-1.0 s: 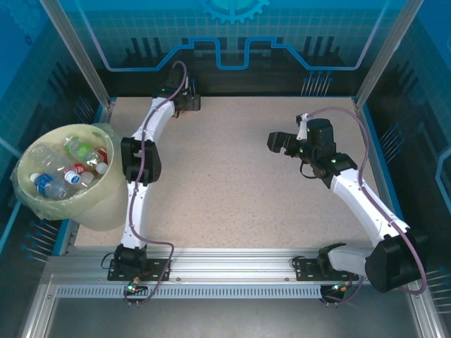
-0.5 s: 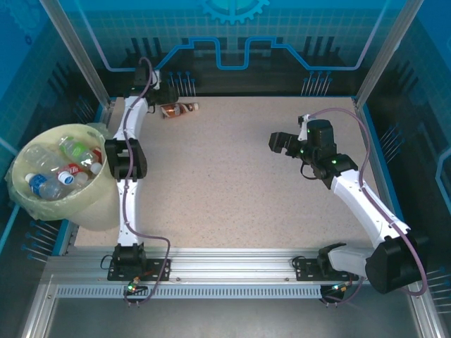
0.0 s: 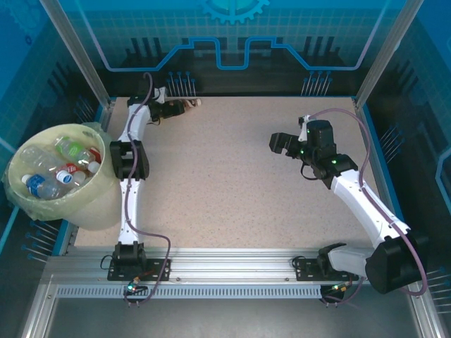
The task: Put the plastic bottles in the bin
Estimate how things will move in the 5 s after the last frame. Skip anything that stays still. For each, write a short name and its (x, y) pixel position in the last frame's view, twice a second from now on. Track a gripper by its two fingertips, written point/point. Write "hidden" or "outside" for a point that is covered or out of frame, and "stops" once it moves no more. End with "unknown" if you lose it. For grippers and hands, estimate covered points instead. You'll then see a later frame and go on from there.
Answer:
brown-label plastic bottle: (181, 106) (183, 104) (185, 108) (186, 108) (191, 108) (205, 107) (170, 100) (102, 89) (29, 134) hidden hidden
robot's left gripper: (165, 116)/(181, 112) (177, 123)/(191, 122) (170, 83)/(191, 83) (173, 104)/(190, 102) (186, 117)/(197, 117) (195, 123)/(205, 123) (190, 114)/(203, 115) (104, 116)/(122, 112) (42, 155)/(58, 146) (61, 160)/(81, 146) (72, 146)/(100, 127)
robot's right gripper: (274, 139)/(297, 143) (275, 138)/(298, 143) (273, 138)/(296, 142) (274, 138)/(297, 143) (276, 138)/(299, 143) (286, 141)/(310, 145) (282, 149)/(305, 149) (274, 145)/(295, 145) (268, 133)/(288, 133) (257, 135)/(277, 133) (263, 133)/(285, 133)

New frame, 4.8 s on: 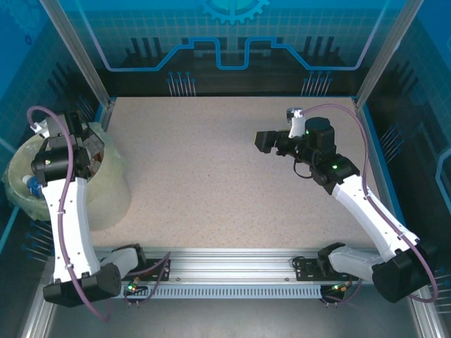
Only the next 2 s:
robot's left gripper: (60, 160)/(86, 141) (123, 128)/(145, 119) (141, 162)/(161, 154) (141, 158)/(162, 154) (150, 159)/(173, 158)
robot's right gripper: (257, 134)/(278, 133) (287, 139)/(313, 142) (305, 163)/(329, 165) (294, 157)/(317, 155) (290, 157)/(314, 153)

